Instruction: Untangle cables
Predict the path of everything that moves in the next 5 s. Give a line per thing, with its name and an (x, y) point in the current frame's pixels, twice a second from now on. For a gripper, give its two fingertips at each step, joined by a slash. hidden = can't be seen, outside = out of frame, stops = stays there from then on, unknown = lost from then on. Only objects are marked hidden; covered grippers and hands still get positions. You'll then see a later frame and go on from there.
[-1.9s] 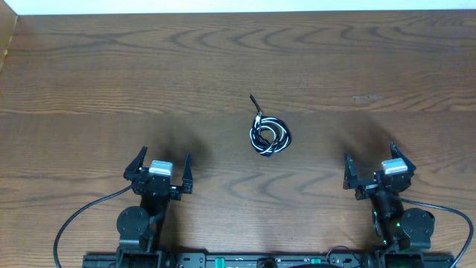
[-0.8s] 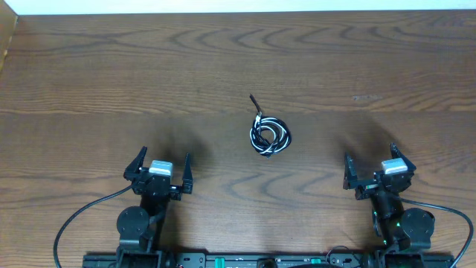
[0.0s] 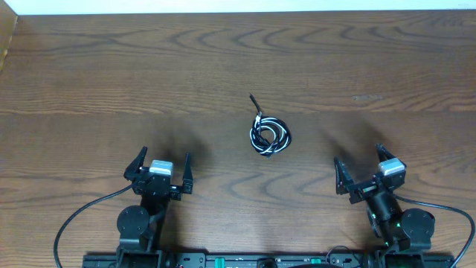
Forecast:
white cable: (269, 134) (269, 134) (269, 134) (269, 134) (269, 134) (270, 135) (287, 119) (279, 115) (272, 112) (268, 113) (266, 128)
long black cable: (269, 134) (269, 134) (269, 134) (269, 134) (269, 134) (270, 135) (286, 118) (280, 113) (275, 110) (271, 114) (277, 130)
short black cable: (270, 136) (270, 136) (270, 136) (270, 136) (270, 136) (270, 137) (288, 118) (282, 114) (276, 111) (272, 116) (276, 127)
robot's left gripper: (148, 148)/(188, 156) (142, 144)/(184, 150) (146, 129)/(188, 135) (208, 118)/(239, 125) (270, 133)/(290, 138) (272, 135)/(283, 137) (279, 109)/(281, 109) (276, 102)/(277, 102) (268, 98)/(270, 98) (258, 95)/(259, 94) (233, 115)/(234, 114)
robot's right gripper: (336, 158)/(374, 146) (335, 153)/(373, 137) (331, 131)/(365, 120) (329, 104)/(361, 96) (358, 98)/(383, 101) (359, 100)/(384, 104) (340, 98)/(363, 102) (302, 101)/(322, 109) (268, 106)/(281, 115) (282, 127)/(282, 127) (297, 126)/(297, 126)

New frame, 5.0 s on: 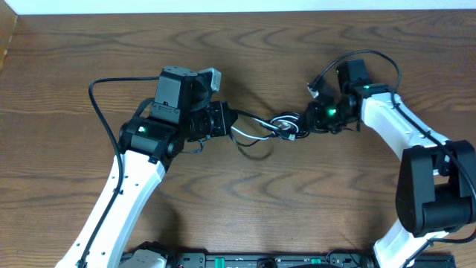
white cable: (266, 128) (270, 132) (274, 132) (292, 119) (294, 119) (302, 115) (306, 113) (304, 113) (300, 115) (280, 100) (254, 86)
long black cable: (277, 130) (292, 149) (296, 152) (297, 140) (297, 141) (300, 137) (302, 134) (304, 133) (305, 134) (301, 118) (280, 110)
short black cable: (276, 127) (290, 130) (295, 130) (300, 131) (300, 134) (304, 130) (306, 127) (308, 126) (307, 127) (299, 115) (279, 107)
robot's left gripper: (233, 115)/(234, 114) (211, 111)/(213, 111) (199, 111)/(221, 111) (225, 102)/(251, 105) (287, 92)/(305, 95) (310, 99)/(324, 100) (326, 111)/(337, 108) (326, 106)/(327, 106) (306, 105)/(307, 105) (294, 84)/(295, 84) (261, 57)/(262, 58)
robot's right gripper: (297, 126)/(297, 126) (336, 128)/(336, 128) (324, 117)/(324, 117) (315, 102)/(315, 102) (318, 96)/(318, 96) (328, 90)/(328, 90) (326, 89)/(326, 89) (337, 95)/(337, 95) (359, 112)/(359, 112) (329, 120)/(329, 120) (310, 134)/(310, 134)

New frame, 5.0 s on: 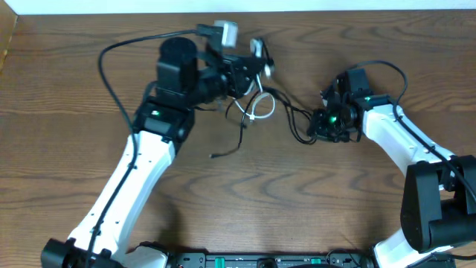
white cable: (254, 86) (225, 72) (214, 86) (212, 88) (210, 91) (211, 92) (219, 92) (194, 115) (187, 120) (195, 132) (202, 140)
long black cable: (280, 110) (277, 97) (283, 115) (263, 118) (244, 120) (236, 119) (243, 114) (294, 109) (304, 119) (289, 137) (279, 148)
short black cable: (279, 107) (275, 94) (279, 113) (259, 115) (240, 118) (232, 117) (240, 111) (266, 124) (283, 125) (276, 142) (269, 155)
robot's left gripper: (261, 57)/(262, 58) (230, 46)/(231, 46) (215, 72)/(216, 72) (213, 90)/(214, 90) (213, 78)/(214, 78) (213, 79)/(214, 78) (213, 82)/(214, 82) (188, 104)/(189, 104) (171, 104)/(172, 103) (189, 113)/(198, 112) (190, 113)/(205, 110)
robot's right gripper: (310, 134)/(310, 134) (329, 148)/(335, 150) (344, 140)/(363, 149) (317, 105)/(335, 108) (259, 123)/(273, 107) (233, 160)/(238, 141) (247, 137)/(247, 137) (328, 67)/(328, 67) (386, 74)/(386, 74) (342, 101)/(349, 104) (327, 104)/(356, 113)

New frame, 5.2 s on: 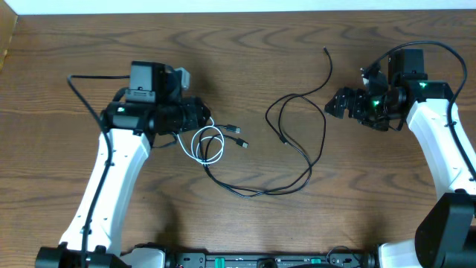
long black cable: (279, 148) (279, 148) (279, 148) (279, 147) (273, 137) (261, 119) (250, 102) (204, 73) (178, 67) (173, 67) (169, 69)
robot's left gripper: (195, 115)/(209, 113) (249, 112)/(264, 115) (284, 135)/(298, 136) (286, 137)/(300, 136) (284, 140)/(299, 139) (285, 138)/(286, 138) (258, 55)/(259, 55) (161, 17)/(162, 17) (139, 18)/(140, 17) (117, 19)/(118, 18) (122, 15)/(123, 14)
robot's right gripper: (326, 108)/(356, 118) (334, 108)/(365, 119) (362, 103)/(393, 118) (363, 103)/(394, 118) (363, 103)/(394, 118) (363, 102)/(394, 117) (348, 94)/(379, 105) (274, 90)/(299, 82) (217, 132)/(234, 118) (222, 131)/(238, 117) (216, 149)/(221, 135)

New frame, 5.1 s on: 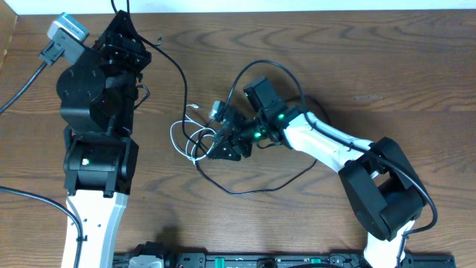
white cable: (193, 136) (193, 135) (193, 135) (212, 133) (235, 132) (243, 130) (241, 127) stops
long black cable: (168, 70) (169, 69) (171, 67) (188, 68) (209, 69) (216, 64) (213, 56) (225, 63) (241, 73) (257, 84) (254, 89)
short black cable: (268, 150) (268, 150) (268, 150) (277, 150) (290, 149) (295, 148) stops
robot's left gripper: (122, 15)/(123, 14) (122, 15)/(123, 14) (125, 20)/(126, 18) (136, 38)/(137, 37) (155, 55)/(157, 54) (157, 58)/(158, 57) (160, 62)/(161, 62) (199, 68)/(200, 67) (226, 68)/(226, 68) (228, 70)/(229, 70) (233, 76)/(233, 75)
robot's right gripper: (210, 154)/(213, 141) (218, 157)/(221, 141) (198, 146)/(198, 146) (249, 93)/(249, 93) (269, 90)/(269, 90) (237, 81)/(237, 81) (234, 57)/(234, 57) (254, 68)/(254, 68) (249, 78)/(252, 75) (246, 80)/(256, 63) (232, 78)/(240, 58)

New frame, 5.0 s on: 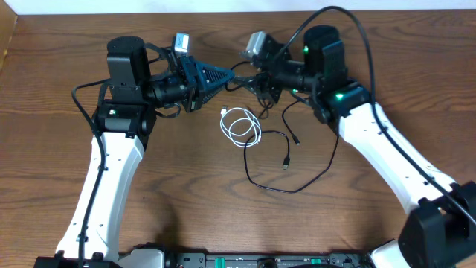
white cable: (241, 127) (241, 127) (241, 127) (241, 127) (241, 127) (241, 127) (241, 127) (241, 127) (242, 127) (245, 124) (250, 118)
long black cable: (254, 89) (248, 101) (327, 48) (395, 56) (444, 84) (455, 89) (444, 79) (434, 76) stops
robot's left gripper: (233, 76)/(233, 75) (234, 77)/(235, 76) (227, 78)/(229, 76) (214, 86)/(220, 82) (209, 89)/(216, 85) (208, 89)/(215, 84) (208, 89)/(215, 85) (201, 98)/(209, 94) (236, 110)/(252, 107) (255, 119)/(265, 117) (269, 77)/(270, 77)
robot's right gripper: (232, 78)/(240, 58) (241, 61)/(241, 61) (340, 3)/(340, 3) (440, 1)/(440, 1) outside (456, 47)/outside (421, 46)/(451, 61) (426, 32)/(452, 51) (362, 53)/(391, 64) (354, 58)/(384, 67) (340, 61)/(370, 68)

